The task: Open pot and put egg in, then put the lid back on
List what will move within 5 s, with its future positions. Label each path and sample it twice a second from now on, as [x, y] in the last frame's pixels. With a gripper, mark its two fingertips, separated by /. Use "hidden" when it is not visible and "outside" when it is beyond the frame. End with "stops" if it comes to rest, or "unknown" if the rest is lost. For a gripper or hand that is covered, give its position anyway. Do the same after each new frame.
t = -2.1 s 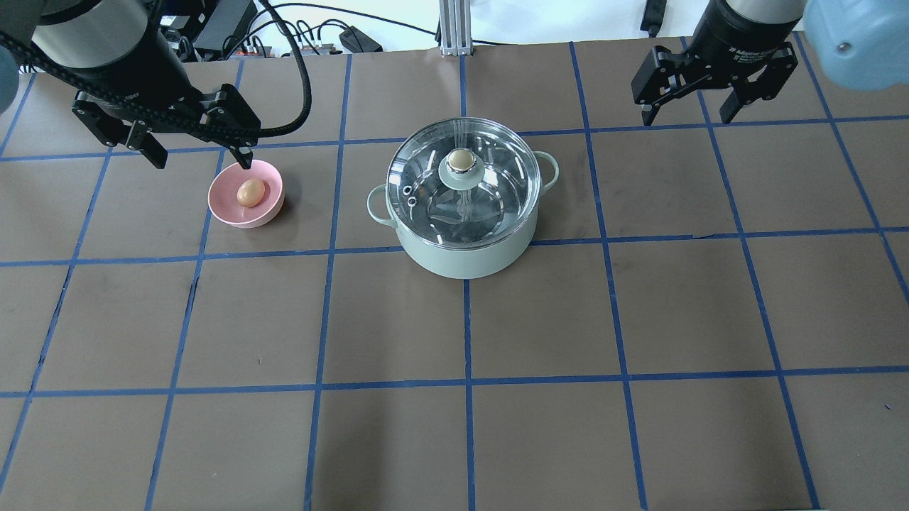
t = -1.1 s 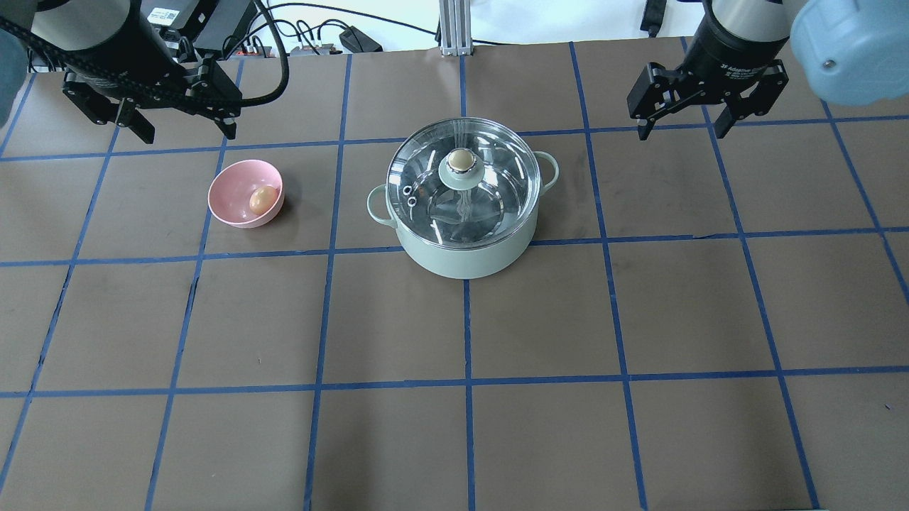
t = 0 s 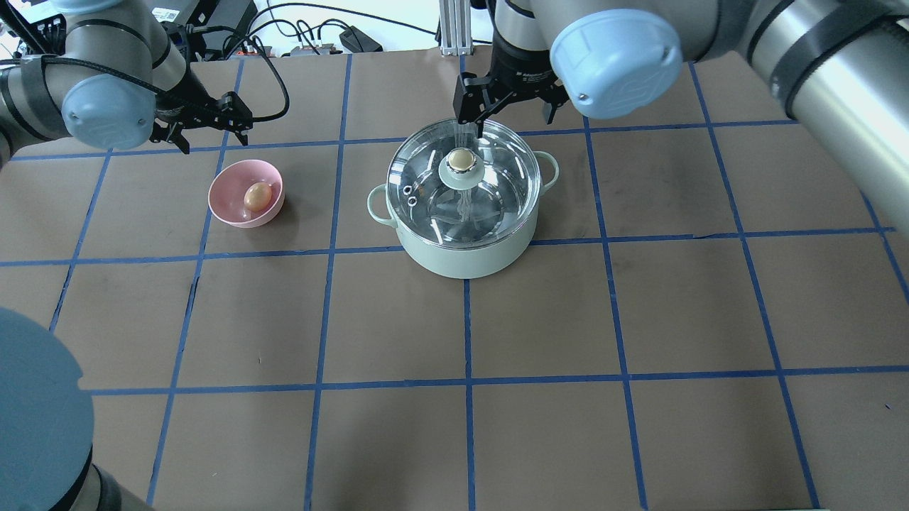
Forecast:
glass pot lid: [463, 183] [463, 183] [463, 183] [463, 183] [462, 183] [460, 184] [477, 165] [555, 115] [644, 102] [683, 112] [697, 120]
robot's left gripper: [192, 151]/[245, 143] [210, 178]/[259, 170] [221, 196]/[268, 188] [229, 207]/[270, 200] [234, 210]/[270, 204] [234, 211]/[273, 205] [231, 208]/[273, 201] [232, 208]/[275, 201] [234, 207]/[276, 200] [237, 211]/[278, 204] [246, 213]/[270, 209]
robot's right gripper: [478, 136]/[541, 124] [437, 173]/[495, 159] [434, 185]/[490, 172] [433, 183]/[487, 169] [435, 182]/[485, 169] [445, 181]/[474, 174] [448, 162]/[478, 155] [539, 107]/[571, 100] [638, 102]/[670, 93] [676, 112]/[706, 101] [689, 119]/[718, 108]

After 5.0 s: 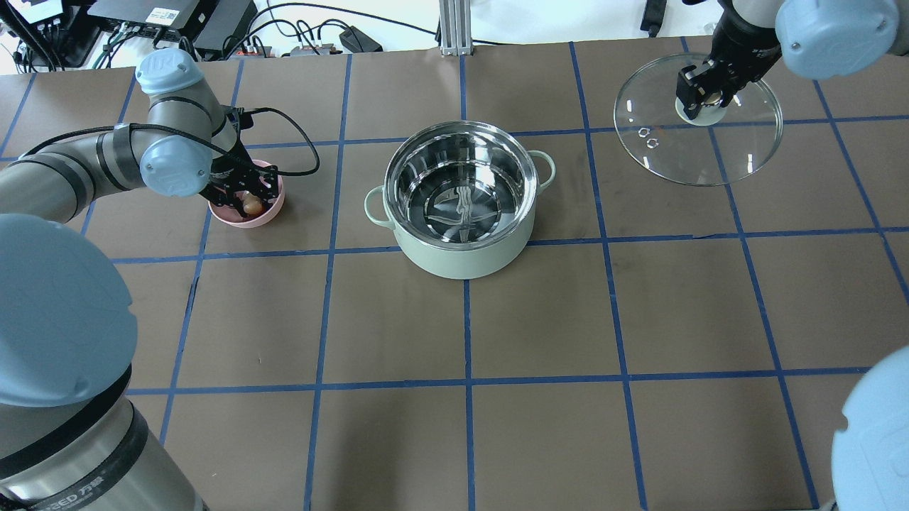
glass pot lid: [697, 119] [696, 125] [695, 127] stops
brown egg: [250, 203] [241, 196] [244, 183] [264, 138] [354, 135] [414, 150] [449, 164] [454, 177] [456, 186] [458, 188] [468, 187]
robot's left gripper: [247, 213]/[270, 209] [237, 207]/[260, 203] [212, 189]/[239, 183] [240, 152]/[269, 144] [347, 149]/[377, 139] [420, 168]/[447, 159] [443, 179]/[469, 172] [448, 191]/[473, 184] [447, 201]/[472, 194] [446, 198]/[472, 190] [427, 173]/[478, 158]
robot's right gripper: [689, 118]/[718, 108] [688, 124]/[716, 114] [687, 126]/[715, 116] [685, 127]/[713, 117] [685, 130]/[712, 120] stops

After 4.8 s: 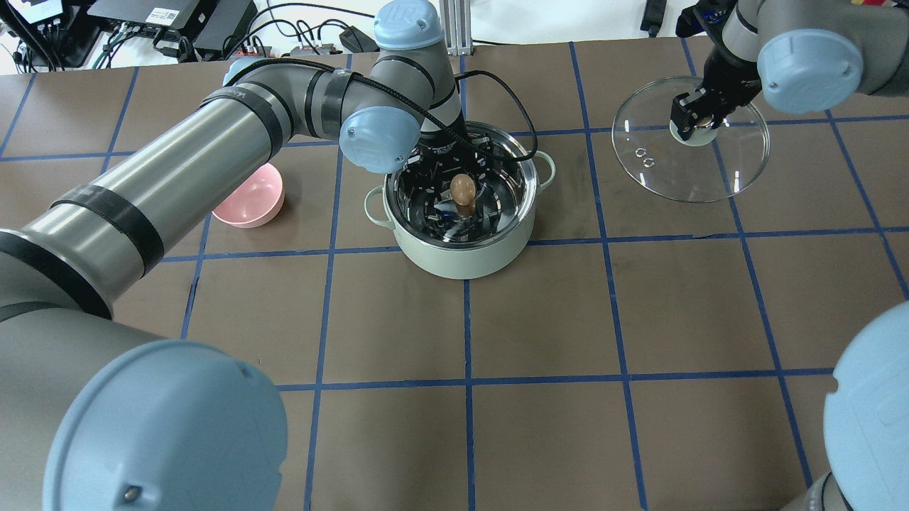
glass pot lid: [690, 138] [692, 119] [585, 118] [494, 146] [478, 161] [467, 173] [461, 183] stops
brown egg: [463, 189] [480, 182] [490, 173] stops
robot's left gripper: [435, 184]/[478, 171] [392, 142]/[450, 125] [276, 103]/[335, 82] [218, 109]/[280, 91] [204, 109]/[267, 95] [193, 109]/[256, 96] [198, 106]/[267, 99] [207, 114]/[277, 110] stops
robot's right gripper: [683, 138]/[709, 128] [684, 120]/[713, 111] [575, 113]/[608, 106] [482, 138]/[515, 133] [453, 168]/[484, 163] [448, 177]/[479, 172] [445, 184]/[475, 178] [444, 184]/[474, 179] [445, 183]/[475, 177] stops

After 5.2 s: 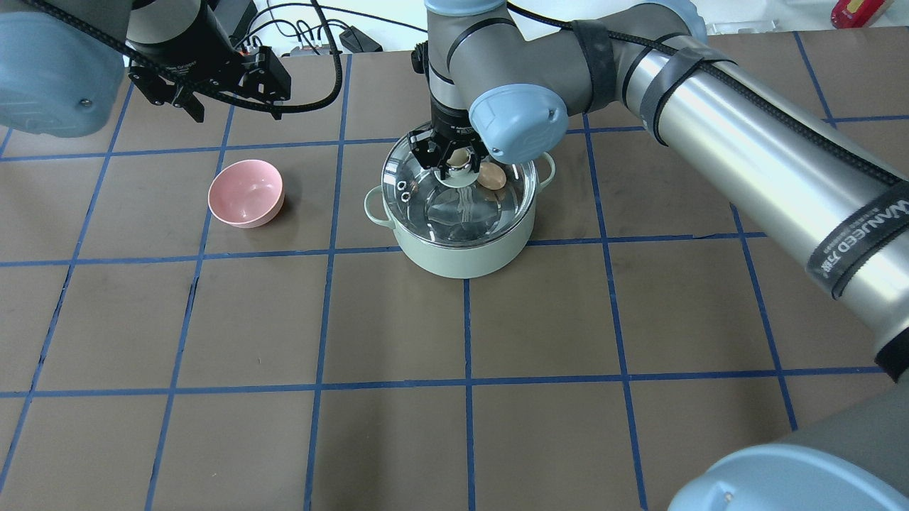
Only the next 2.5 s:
robot's left gripper: [205, 117]/[276, 114] [206, 116]/[276, 113] [206, 116]/[277, 113] [205, 115]/[276, 112] [200, 119]/[272, 116] [190, 128]/[265, 124]
robot's right gripper: [444, 178]/[473, 172] [436, 178]/[482, 166] [447, 163]/[506, 151] [600, 115]/[667, 112] [653, 102]/[726, 104] [612, 120]/[681, 122]

